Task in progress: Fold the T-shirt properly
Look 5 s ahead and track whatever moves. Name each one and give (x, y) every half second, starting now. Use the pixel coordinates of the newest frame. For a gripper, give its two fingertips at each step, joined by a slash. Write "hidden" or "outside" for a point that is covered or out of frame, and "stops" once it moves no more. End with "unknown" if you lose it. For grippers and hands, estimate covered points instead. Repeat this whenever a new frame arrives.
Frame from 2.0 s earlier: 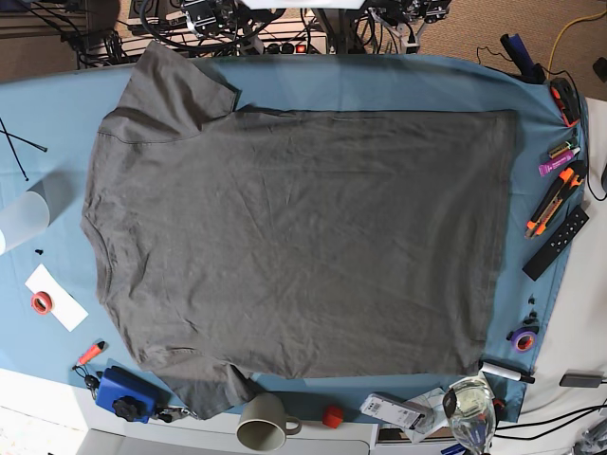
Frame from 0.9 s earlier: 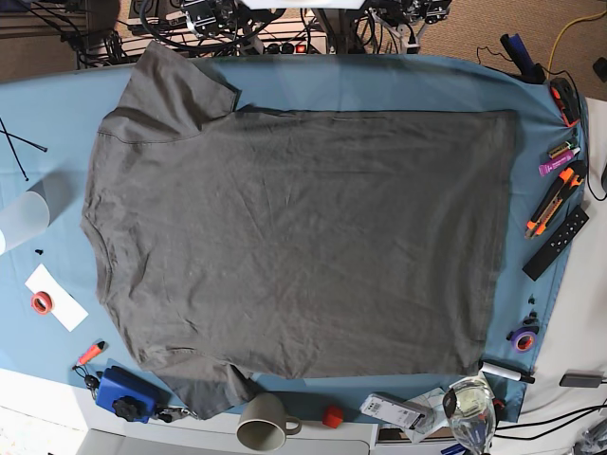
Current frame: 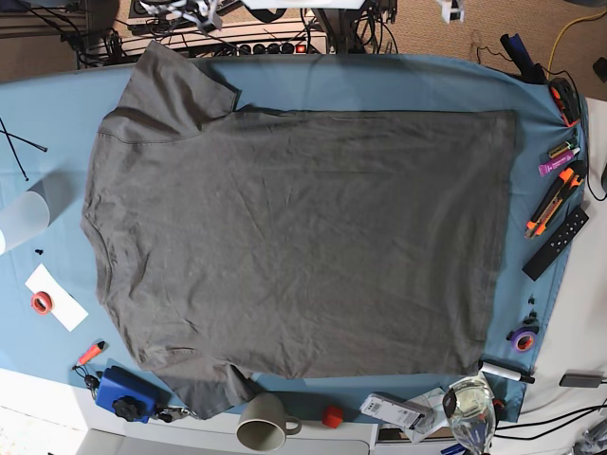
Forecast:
robot's left gripper: outside outside outside (453, 30)/(452, 30) (453, 30)/(452, 30) (453, 31)/(452, 31) (453, 31)/(452, 31) (453, 38)/(453, 38) (461, 71)/(444, 68) (513, 126)/(482, 125) (511, 131)/(482, 133)
robot's right gripper: outside outside (105, 40)/(93, 44) (99, 40)/(81, 46) (117, 54)/(92, 61) (129, 51)/(110, 52) (171, 44)/(152, 47) (164, 54)/(164, 54) stops

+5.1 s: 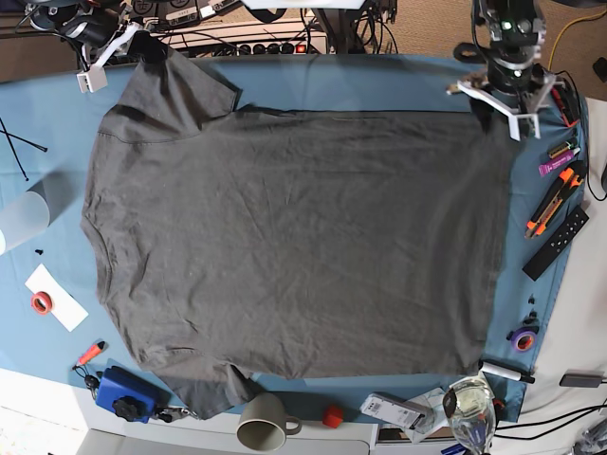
grey T-shirt: (290, 237) (290, 237) (289, 237) (285, 234) (298, 206) (298, 207) (298, 219) (299, 227) (299, 236) (298, 247) (298, 252)
white marker with black cap: (506, 372) (506, 372) (506, 372) (510, 367) (518, 356) stops
robot's left gripper: (518, 132)/(489, 135) (512, 134)/(487, 140) (490, 140)/(488, 140) (479, 115)/(477, 115) (514, 93)/(512, 93) (516, 97)/(514, 97) (528, 122)/(526, 123) (513, 138)/(511, 138) (516, 165)/(514, 165) (522, 197)/(519, 198) (528, 210)/(526, 211)
robot's right gripper: (165, 48)/(164, 49) (164, 48)/(163, 48) (162, 56)/(161, 56) (126, 72)/(125, 72) (123, 34)/(122, 34) (120, 65)/(119, 65) (109, 101)/(108, 101) (116, 132)/(115, 132) (97, 157)/(96, 157) (88, 186)/(87, 185) (89, 194)/(88, 194)

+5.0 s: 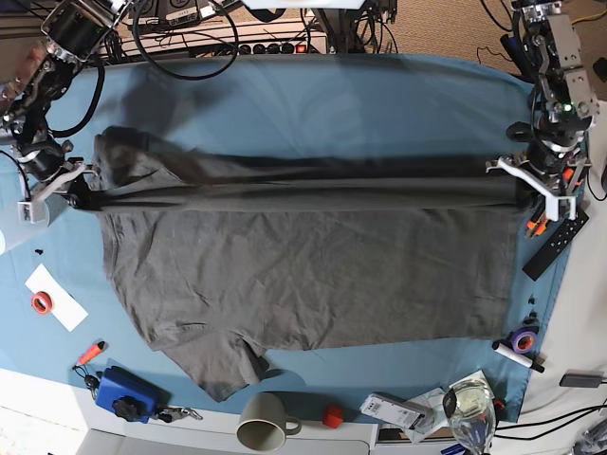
grey T-shirt: (298, 252) (298, 259) (298, 263) stops
robot's left gripper: (528, 210)/(526, 211) (519, 237)/(517, 237) (518, 240)/(516, 240) (504, 263)/(502, 263) (525, 267)/(502, 269) (527, 269)/(503, 272) (536, 224)/(515, 231) (506, 215)/(486, 222) (510, 214)/(490, 221) (497, 213)/(478, 220) (497, 213)/(478, 220)
robot's right gripper: (89, 194)/(88, 194) (97, 230)/(96, 230) (102, 247)/(101, 246) (100, 248)/(99, 248) (100, 254)/(86, 252) (71, 269)/(58, 267) (69, 262)/(56, 260) (70, 259)/(57, 257) (70, 245)/(57, 240) (78, 201)/(66, 195) (106, 194)/(94, 188)

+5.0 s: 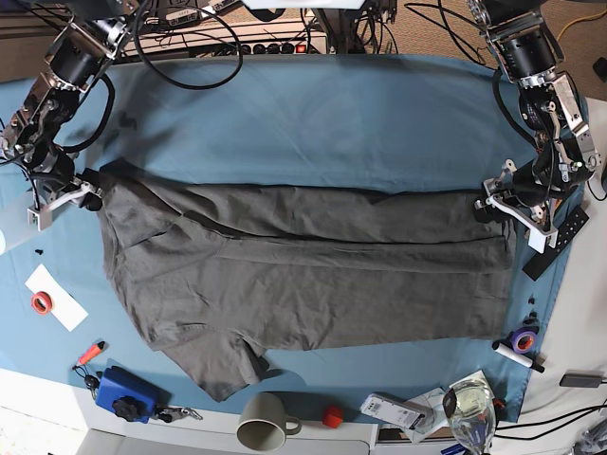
grey T-shirt: (297, 267) (297, 267) (299, 260) (302, 252) (302, 219) (303, 193) (305, 175) stops
robot's left gripper: (497, 213)/(478, 220) (490, 213)/(488, 213) (514, 211)/(512, 212) (511, 192)/(509, 192) (527, 172)/(525, 172) (529, 139)/(527, 139) (528, 122)/(526, 122) (539, 123)/(520, 123) (557, 165)/(535, 162) (553, 178)/(532, 176) (553, 179)/(532, 176)
robot's right gripper: (106, 194)/(94, 188) (102, 189)/(101, 189) (89, 184)/(88, 184) (84, 167)/(83, 167) (66, 144)/(65, 143) (70, 105)/(69, 105) (71, 96)/(70, 95) (73, 98)/(65, 96) (52, 157)/(43, 156) (81, 211)/(62, 210) (133, 255)/(114, 256)

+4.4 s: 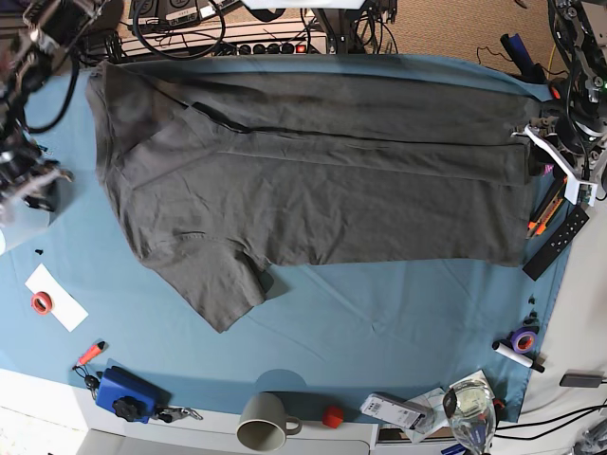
robot's left gripper: (553, 178)/(532, 176) (553, 179)/(532, 176) (554, 181)/(532, 178) (554, 184)/(532, 182) (554, 185)/(532, 182) (556, 184)/(534, 181) (556, 184)/(534, 181) (555, 183)/(534, 180) (557, 182)/(536, 179) (558, 186)/(536, 184) (560, 235)/(535, 233)
robot's right gripper: (64, 200)/(49, 199) (122, 260)/(103, 260) (150, 238)/(133, 241) (148, 223)/(146, 223) (168, 194)/(166, 195) (160, 154)/(158, 155) (163, 152)/(151, 159) (136, 233)/(122, 239) (138, 254)/(116, 256) (178, 246)/(159, 244) (189, 250)/(169, 249)

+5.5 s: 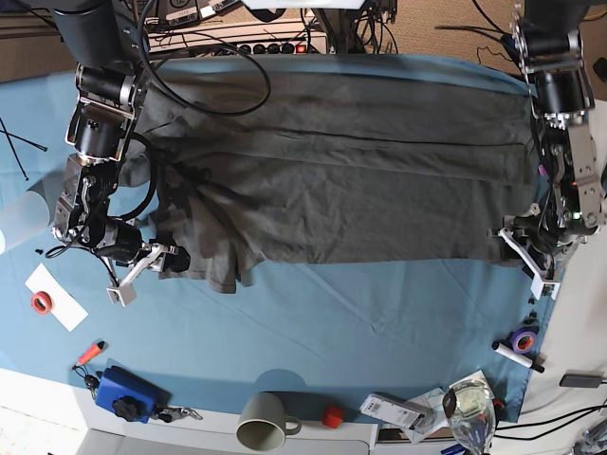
grey T-shirt: (313, 168) (313, 168) (313, 168) (312, 168) (311, 167) (309, 154) (309, 143) (311, 132) (313, 127) stops
robot's left gripper: (526, 262)/(502, 261) (522, 253)/(500, 253) (496, 254)/(495, 254) (495, 246)/(494, 247) (512, 253)/(510, 254) (509, 215)/(508, 215) (538, 194)/(537, 194) (535, 180)/(534, 180) (534, 170)/(532, 169) (532, 152)/(530, 152) (537, 153)/(523, 152)
robot's right gripper: (189, 250)/(169, 248) (189, 249)/(170, 248) (179, 244)/(179, 244) (164, 269)/(163, 269) (148, 248)/(148, 248) (126, 225)/(126, 225) (131, 206)/(131, 207) (106, 170)/(106, 170) (113, 130)/(112, 130) (116, 115)/(115, 115) (126, 104)/(119, 106)

